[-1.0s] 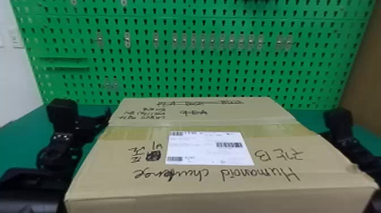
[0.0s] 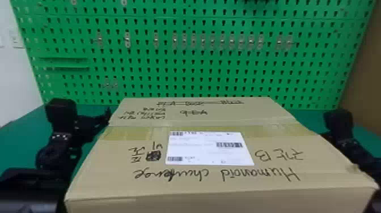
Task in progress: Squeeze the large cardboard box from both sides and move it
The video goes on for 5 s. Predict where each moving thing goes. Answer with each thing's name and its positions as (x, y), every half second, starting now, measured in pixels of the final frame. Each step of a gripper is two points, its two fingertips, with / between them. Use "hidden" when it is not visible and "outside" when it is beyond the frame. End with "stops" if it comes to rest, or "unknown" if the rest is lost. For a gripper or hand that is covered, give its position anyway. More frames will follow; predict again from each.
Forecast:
left gripper: (64, 109)/(108, 107) (66, 108)/(110, 107) (65, 108)/(110, 106) (63, 107)/(108, 105) (63, 105)/(108, 103) (61, 108)/(107, 107) (62, 109)/(108, 106) (65, 109)/(112, 105) (71, 107)/(117, 102) stops
right gripper: (291, 123)/(336, 121) (289, 124)/(335, 122) (290, 123)/(336, 121) (292, 121)/(338, 120) (285, 117)/(330, 115) (286, 120)/(331, 118) (291, 121)/(337, 120) (292, 123)/(338, 124) (282, 125)/(328, 125) (274, 126)/(320, 125) (273, 126)/(319, 125)

